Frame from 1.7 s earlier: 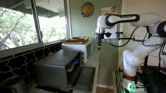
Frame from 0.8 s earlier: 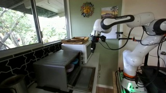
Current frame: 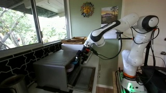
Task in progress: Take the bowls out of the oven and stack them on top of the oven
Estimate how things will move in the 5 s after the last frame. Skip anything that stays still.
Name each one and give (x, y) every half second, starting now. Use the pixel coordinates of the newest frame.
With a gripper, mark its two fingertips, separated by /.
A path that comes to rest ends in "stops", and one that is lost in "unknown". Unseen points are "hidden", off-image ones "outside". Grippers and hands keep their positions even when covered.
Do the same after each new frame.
pink bowl: (68, 68) (68, 68) (68, 68) (68, 68) (69, 68) (70, 67) (73, 68) (80, 64) (86, 60) (80, 55) (76, 55)
gripper: (81, 64)/(76, 62) (79, 67)/(74, 63) (79, 69)/(73, 65) (77, 69)/(72, 65) (76, 70)/(72, 67) (73, 70)/(72, 69) (76, 69)/(75, 69) (82, 67)/(81, 67) (88, 62)/(88, 62) (82, 57)/(81, 57) (75, 56)/(74, 56)

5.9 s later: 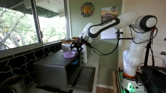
gripper: (74, 55)/(70, 52) (78, 50)/(72, 46) (83, 54)/(78, 51) (85, 59)/(80, 55) (85, 59)/(80, 56) (85, 62)/(79, 58) (84, 63)/(79, 58) (82, 63)/(77, 58) (82, 65)/(77, 60) (80, 65)/(76, 62) (80, 64)/(77, 61)

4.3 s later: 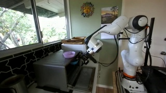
blue bowl: (73, 61) (74, 61) (74, 61) (74, 60) (75, 60) (76, 60) (78, 61) (79, 60) (82, 57) (80, 53) (76, 49)
gripper: (81, 65)/(76, 61) (80, 64)/(76, 61) (79, 63)/(77, 61) (79, 61)/(77, 60) (78, 60)/(78, 60) (80, 61)/(79, 61) (82, 62)/(81, 62) (82, 59)/(82, 59) (84, 56)/(84, 56) (89, 51)/(89, 51) (85, 46)/(85, 46)

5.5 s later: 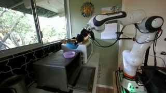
blue bowl: (72, 45) (71, 48) (70, 50) (69, 52) (69, 52) (69, 52) (68, 52) (67, 50) (68, 51) stops
gripper: (75, 45)/(75, 45) (72, 47)/(72, 47) (71, 47)/(70, 47) (74, 40)/(70, 38) (74, 41)/(70, 39) (72, 47)/(69, 47) (71, 49)/(69, 49) (69, 48)/(69, 48) (70, 48)/(70, 48) (72, 49)/(70, 49) (71, 49)/(70, 49)

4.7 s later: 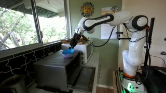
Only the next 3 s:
gripper: (72, 49)/(70, 49) (71, 49)/(70, 49) (71, 49)/(71, 49) (71, 50)/(71, 50) (72, 48)/(70, 47) (77, 38)/(74, 36) (86, 33)/(85, 30)

